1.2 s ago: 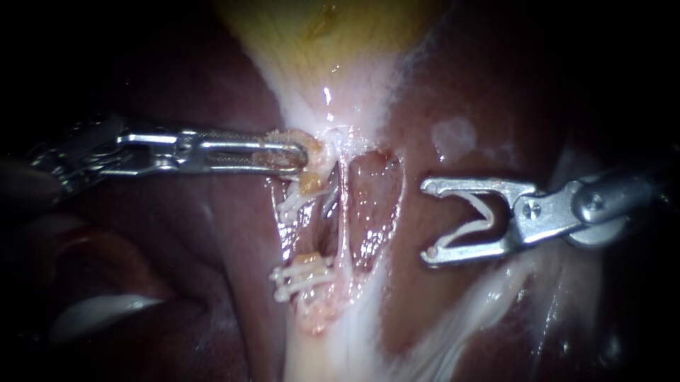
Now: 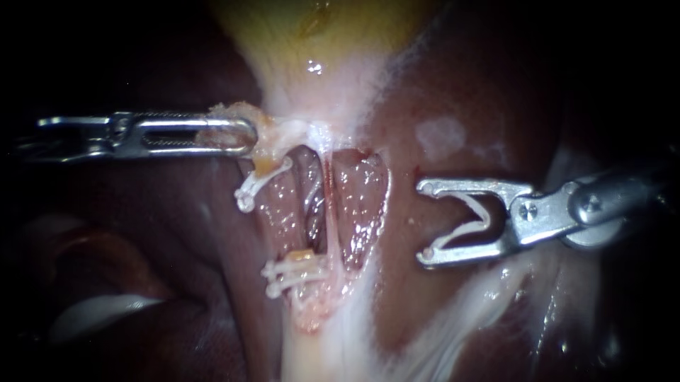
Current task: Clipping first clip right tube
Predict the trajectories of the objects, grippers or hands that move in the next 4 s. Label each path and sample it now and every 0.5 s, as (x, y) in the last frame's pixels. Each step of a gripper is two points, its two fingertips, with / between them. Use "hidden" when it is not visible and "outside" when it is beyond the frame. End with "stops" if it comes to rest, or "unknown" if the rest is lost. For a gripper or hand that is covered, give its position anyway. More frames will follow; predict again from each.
white surgical clip: (462, 221) (438, 217) (400, 216) (369, 228) (349, 243) (335, 254) (330, 258) stops
left gripper: (257, 140)/(254, 128) (254, 142)/(251, 131) (252, 145)/(249, 133) (251, 145)/(248, 134) (249, 144)/(246, 133) (247, 143)/(244, 132) stops
right gripper: (419, 187)/(418, 258) (397, 183)/(394, 253) (364, 184)/(356, 248) (336, 200)/(328, 258) (314, 218)/(309, 274) (298, 233)/(295, 284) (292, 242)/(290, 285) (292, 251)/(290, 281) (294, 260)/(292, 275)

